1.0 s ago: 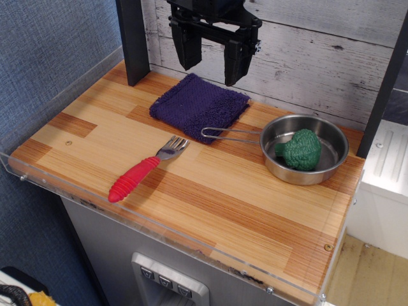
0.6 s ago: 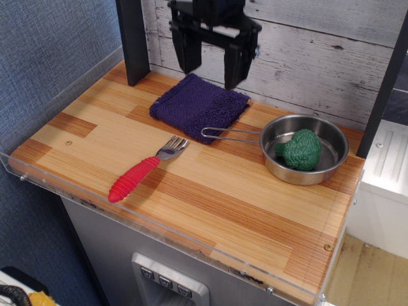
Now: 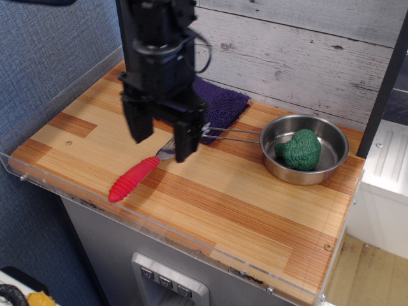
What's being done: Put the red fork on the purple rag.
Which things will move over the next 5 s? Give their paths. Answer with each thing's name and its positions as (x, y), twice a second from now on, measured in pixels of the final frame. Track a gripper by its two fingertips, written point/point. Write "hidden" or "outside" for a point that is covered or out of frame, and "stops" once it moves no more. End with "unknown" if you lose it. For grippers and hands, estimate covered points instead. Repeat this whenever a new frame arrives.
red-handled fork: (146, 170) (146, 170) (146, 170) (147, 170) (150, 164) (156, 145) (166, 109) (174, 103) (178, 105) (187, 105) (188, 109)
black robot gripper: (142, 140)/(184, 159) (124, 157)/(163, 179) (115, 167)/(154, 189) (121, 175)/(149, 192) (126, 170)/(147, 184) (130, 151)/(153, 164) (139, 115)/(160, 127) (150, 109)/(169, 119) (155, 113)/(174, 122) (163, 114)/(182, 124) (173, 108)/(194, 117)

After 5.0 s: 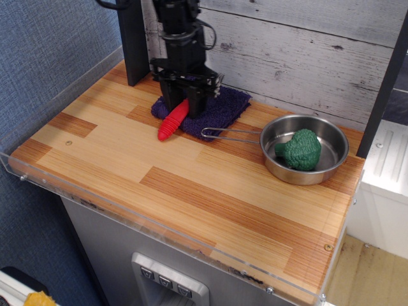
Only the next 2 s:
black robot gripper: (173, 108)/(194, 117) (177, 83)/(210, 99) (173, 62)/(212, 82) (171, 62)/(211, 80) (171, 63)/(212, 78)

